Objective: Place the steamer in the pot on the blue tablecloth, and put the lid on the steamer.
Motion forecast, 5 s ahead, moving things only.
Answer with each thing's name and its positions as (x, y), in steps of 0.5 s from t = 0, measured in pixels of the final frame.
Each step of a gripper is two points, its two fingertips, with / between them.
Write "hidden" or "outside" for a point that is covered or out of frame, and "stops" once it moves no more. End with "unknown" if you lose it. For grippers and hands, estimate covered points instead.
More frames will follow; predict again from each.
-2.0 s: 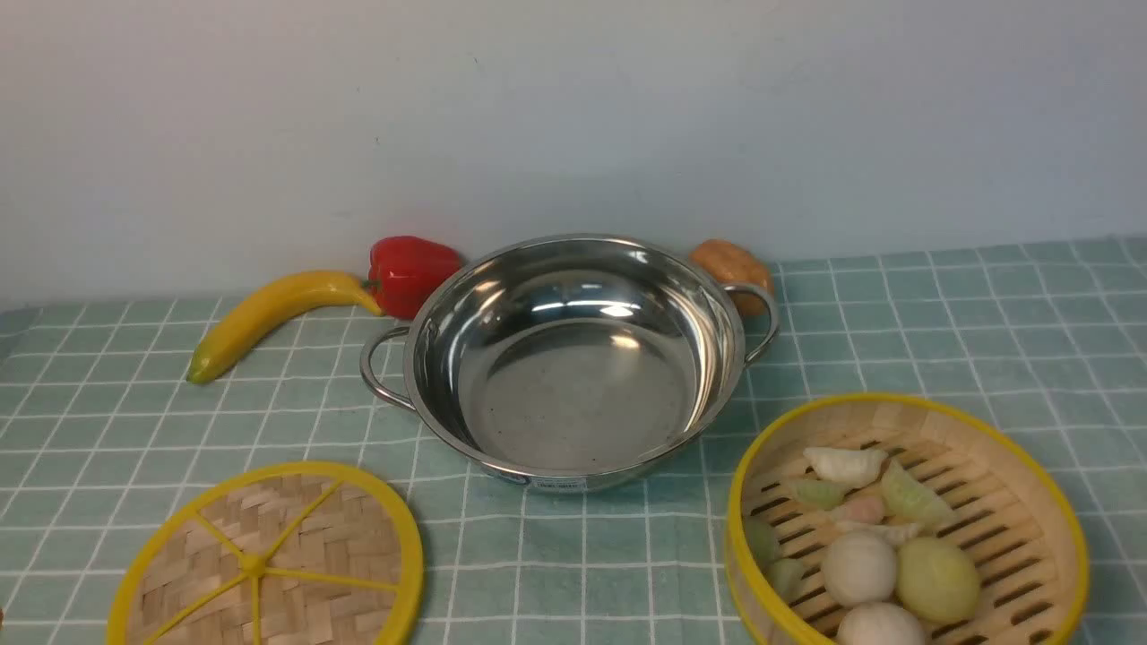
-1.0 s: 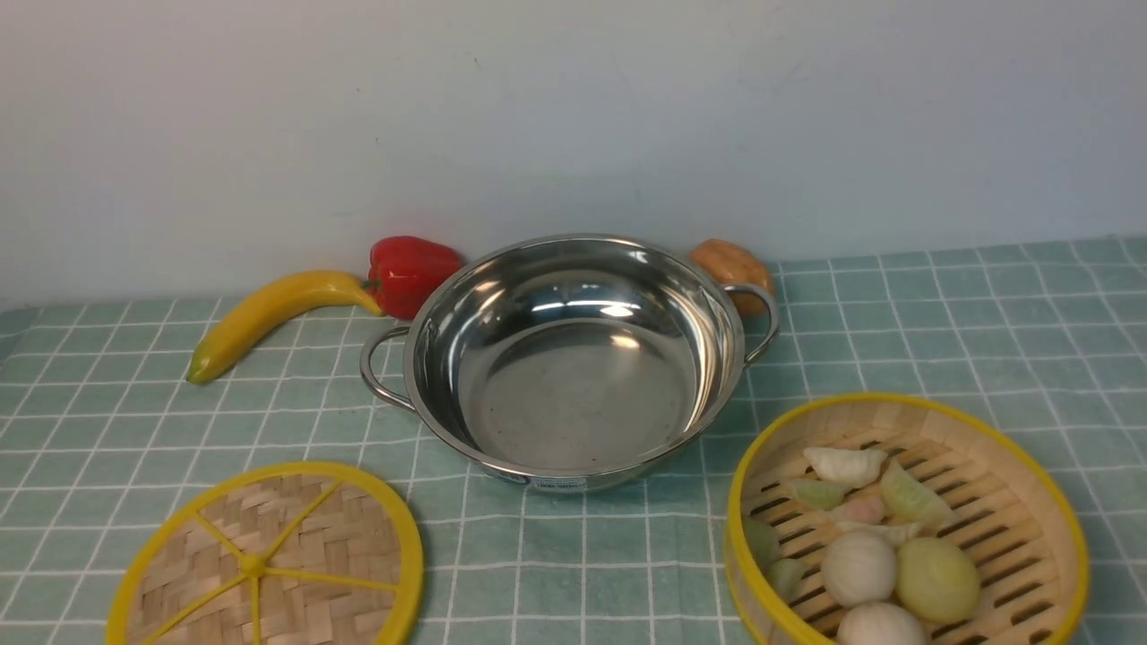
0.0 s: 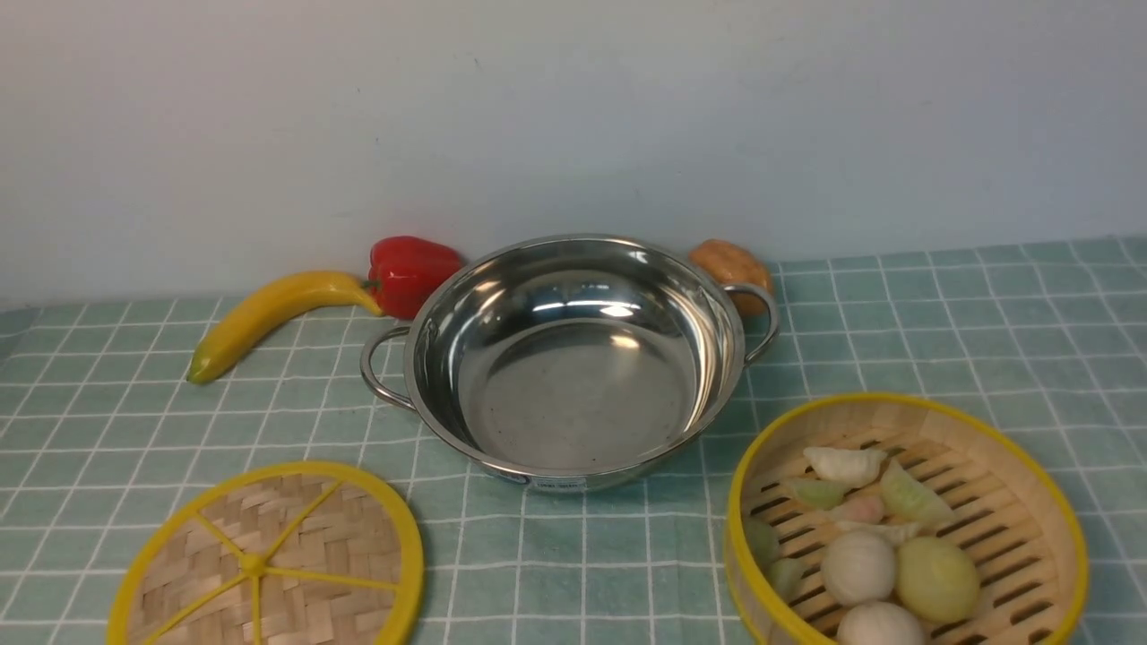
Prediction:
yellow-rimmed bamboo steamer with dumplings: (907, 543) (907, 543) (907, 543) (907, 543) (946, 543) (905, 407) (591, 258) (577, 340) (573, 351) stops
robot's left gripper: outside outside (70, 574)/(120, 568) (95, 551)/(142, 543) (99, 550)/(147, 543) (100, 549)/(147, 543) (102, 540)/(149, 534) (104, 525)/(151, 519) (108, 502)/(154, 496) (174, 517)/(214, 511) (244, 562)/(280, 554)
robot's right gripper: outside outside (1108, 514)/outside (1059, 516)/(1099, 522) (1080, 527)/(1095, 528) (1129, 317)/(1145, 317) (727, 214)/(739, 213) (688, 289)/(699, 287) (680, 308)/(695, 306) (654, 235)/(710, 231) outside

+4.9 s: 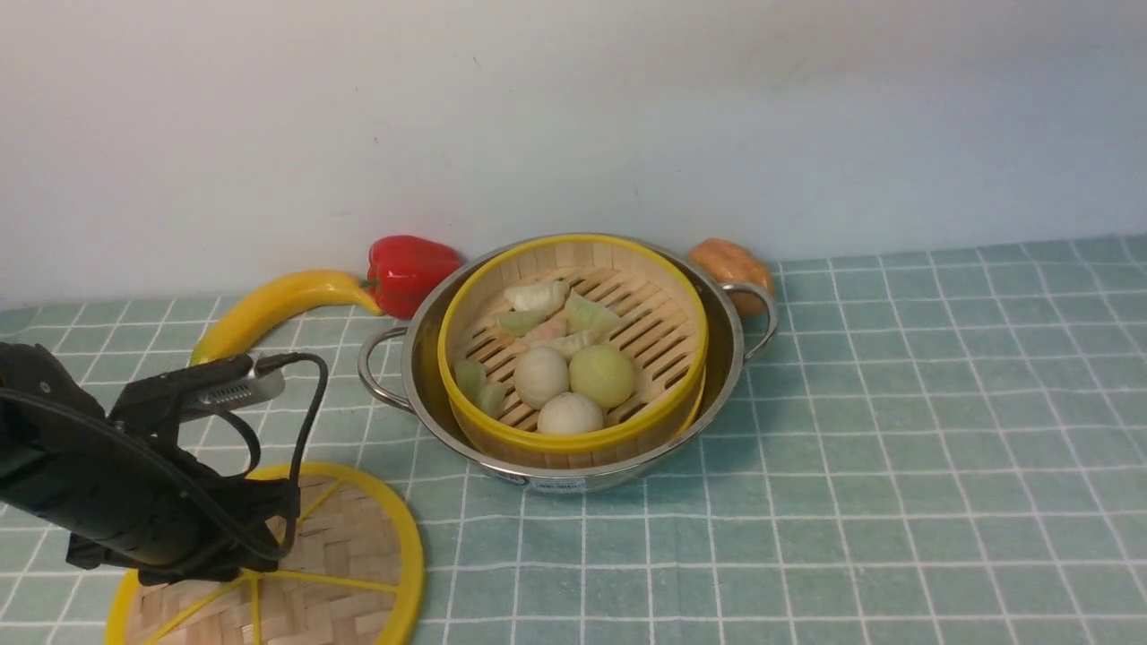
yellow-rimmed woven bamboo lid: (265, 580) (244, 566) (360, 368) (501, 298) (566, 321) (569, 334) stops
robot's left gripper: (240, 562)/(276, 554) (225, 544)/(245, 541) (134, 286)/(159, 288) (548, 266)/(565, 272) (557, 278)/(573, 284) (563, 288)/(579, 293) (569, 269)/(585, 274) (572, 288)/(588, 293) (572, 287)/(588, 293) (537, 182)/(608, 208) outside

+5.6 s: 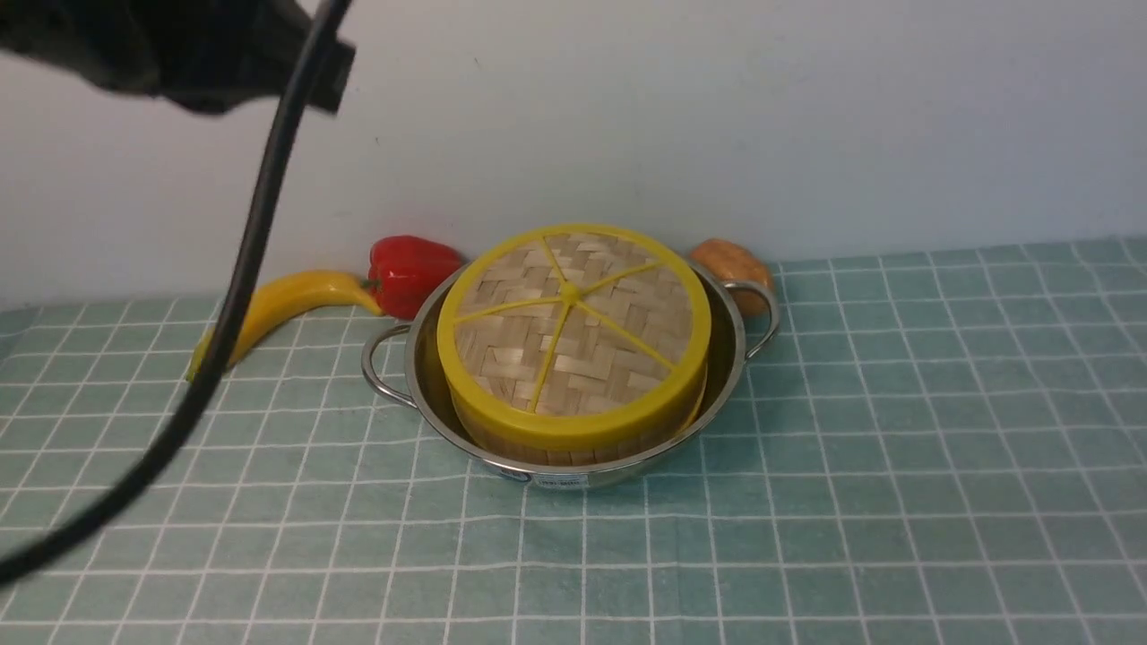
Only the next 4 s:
robot's left gripper: (302, 46)/(302, 46) (268, 300)/(269, 300) (272, 313)/(278, 315) (93, 446)/(113, 451) outside/(26, 618) (6, 643)/(39, 642) stops

